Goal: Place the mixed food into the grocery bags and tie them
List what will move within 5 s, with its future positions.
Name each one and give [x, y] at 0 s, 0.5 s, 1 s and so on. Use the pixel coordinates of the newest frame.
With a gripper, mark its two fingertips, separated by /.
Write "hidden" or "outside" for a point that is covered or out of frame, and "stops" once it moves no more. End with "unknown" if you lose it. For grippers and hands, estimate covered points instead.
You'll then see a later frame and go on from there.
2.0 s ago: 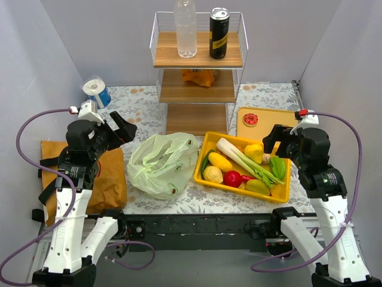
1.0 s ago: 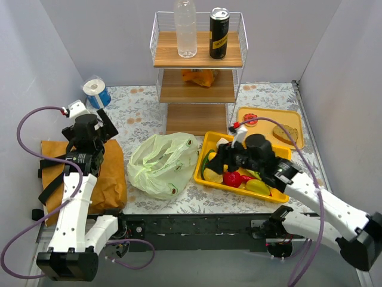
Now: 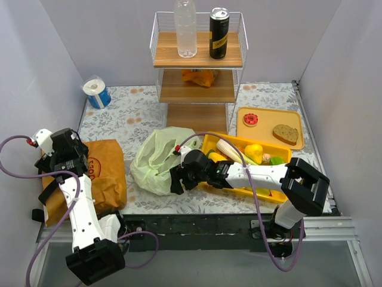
orange canvas tote bag: [84, 179] [84, 179] [84, 179] [84, 179] [83, 180] [83, 180] [130, 154] [142, 165] [142, 166] [140, 165] [140, 159]
light green plastic bag: [164, 160] [171, 157] [182, 155] [173, 159] [173, 158] [174, 157] [193, 161] [202, 158] stops
yellow bin of vegetables: [244, 167] [249, 166] [269, 161] stops
robot's left gripper: [56, 170]/[72, 150] [91, 157]/[106, 140] [113, 158]/[129, 145] [89, 137]/[108, 123] [96, 136]/[115, 122] [101, 134]/[120, 122] [99, 118]/[120, 109] [109, 141]/[127, 131] [91, 156]/[110, 139] [81, 131]/[99, 113] [76, 132]/[94, 115]
robot's right gripper: [171, 189]/[182, 182] [182, 179]/[195, 174] [202, 174]/[218, 170] [150, 180]/[164, 169] [119, 200]/[129, 188] [120, 193]/[120, 193] [160, 155]/[160, 155] [182, 162]/[186, 160] [162, 162]/[174, 151] [115, 195]/[126, 176] [124, 181]/[127, 177]

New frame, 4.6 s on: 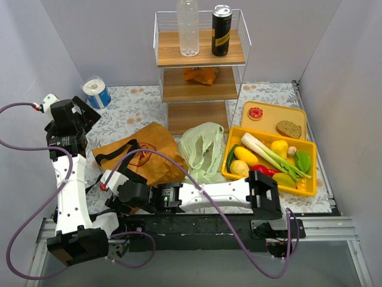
orange canvas tote bag: [140, 164] [140, 157] [150, 152] [173, 151] [175, 148] [176, 147] stops
robot's left gripper: [74, 132]/[92, 113] [79, 130]/[97, 114] [80, 109]/[101, 96] [110, 130]/[127, 121] [126, 147]/[145, 142] [145, 153]/[146, 153] [148, 149]/[149, 149] stops
robot's right gripper: [118, 198]/[128, 179] [129, 174]/[129, 174] [155, 115]/[155, 115] [185, 110]/[185, 110] [189, 106]/[189, 106] [177, 109]/[190, 105] [206, 93]/[224, 90] [201, 93]/[213, 90] [206, 88]/[217, 85] [201, 81]/[214, 77] [206, 76]/[206, 76]

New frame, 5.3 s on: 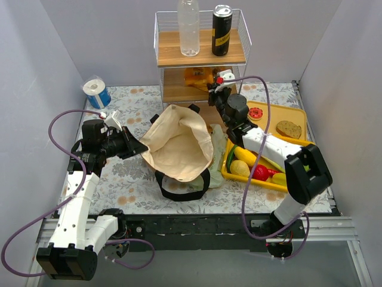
orange canvas tote bag: [178, 145] [176, 145] [176, 148] [176, 148] [176, 150] stops
orange snack packet: [201, 77] [203, 94] [180, 122] [165, 130] [169, 144] [173, 157] [173, 159] [173, 159] [173, 158] [173, 156] [174, 154]
black soda can: [221, 31] [221, 31] [221, 31] [221, 31] [221, 30] [221, 30] [221, 30] [221, 30] [221, 30] [216, 33] [198, 54]
robot's right gripper: [208, 83]/[208, 83] [209, 102]/[209, 102] [184, 119]/[184, 119] [169, 126]/[169, 126] [173, 151]/[183, 143] [206, 67]/[227, 61] [209, 59]/[231, 53] [209, 54]/[231, 49] [206, 46]/[227, 40] [209, 47]/[224, 41] [180, 73]/[195, 61]

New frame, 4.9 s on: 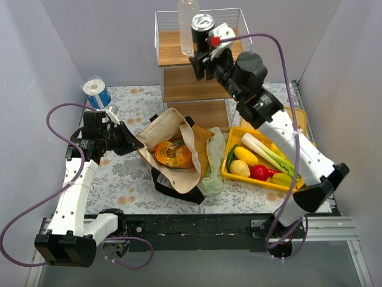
black soda can: [203, 39] [176, 114] [176, 146] [175, 166] [175, 167] [175, 167] [174, 167] [173, 167] [173, 167] [174, 167] hidden
clear water bottle: [189, 24] [189, 25] [189, 25] [189, 25] [189, 25] [189, 25] [187, 23] [178, 26] [162, 81] [163, 131] [165, 161]
robot's right gripper: [190, 57]/[206, 47] [172, 135]/[182, 124] [179, 172]/[186, 161] [170, 163]/[182, 147] [182, 73]/[203, 62] [178, 50]/[199, 40] [177, 38]/[192, 31] [174, 39]/[188, 32] [160, 108]/[171, 94] [173, 164]/[181, 154] [160, 142]/[175, 125]

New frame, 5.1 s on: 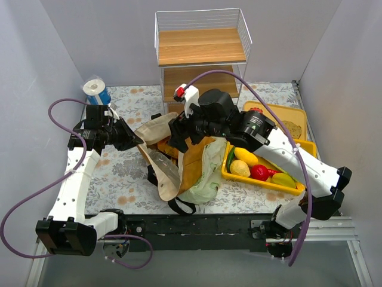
orange canvas tote bag: [174, 157] [173, 157] [174, 139] [156, 145] [127, 132] [118, 130] [119, 142] [115, 145] [111, 145] stops
light green plastic bag: [201, 169] [201, 169] [201, 168] [194, 169] [176, 165] [176, 167] [182, 168] [183, 167] [183, 169] [194, 162] [205, 159]
orange snack packet: [171, 149] [171, 149] [178, 145] [158, 150] [129, 136] [118, 132] hidden hidden hidden hidden hidden
clear water bottle: [165, 167] [165, 167] [169, 154] [152, 167] [120, 155] [109, 147] hidden hidden hidden hidden hidden
robot's left gripper: [142, 142]/[143, 141] [142, 142]/[143, 141] [134, 128]/[135, 127] [116, 127]/[117, 125] [82, 107]/[83, 106] [76, 104]/[78, 103] [66, 105]/[87, 89] [78, 92]/[99, 76] [155, 104]/[179, 101] [174, 134]/[193, 135] [183, 146]/[200, 149]
robot's right gripper: [169, 143]/[184, 128] [178, 170]/[190, 159] [184, 132]/[184, 132] [174, 146]/[174, 146] [135, 131]/[135, 131] [124, 134]/[124, 134] [116, 134]/[127, 121] [171, 128]/[185, 118] [191, 152]/[206, 146] [206, 144]/[206, 144] [213, 134]/[213, 134]

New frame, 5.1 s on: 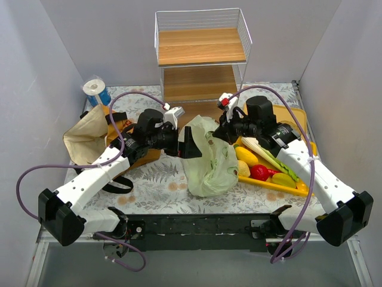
light green plastic bag: [208, 158] [209, 157] [209, 156] [209, 154] [199, 149] [196, 152] [195, 151] [191, 149] stops
robot's left gripper: [187, 151]/[202, 154] [197, 159]/[209, 159] [208, 158]/[216, 156] [200, 149]/[200, 148] [189, 139]/[190, 138] [185, 137]/[186, 137] [184, 138]/[185, 137] [176, 140]/[190, 133] [166, 158]/[181, 152] [176, 154]/[189, 148] [184, 153]/[185, 152]
robot's right gripper: [212, 134]/[212, 134] [210, 134]/[210, 134] [209, 132]/[209, 132] [213, 133]/[216, 131] [220, 120]/[230, 115] [207, 150]/[223, 139] [207, 158]/[218, 153] [192, 148]/[192, 148] [193, 147]/[193, 147] [193, 147]/[193, 147] [199, 141]/[199, 141]

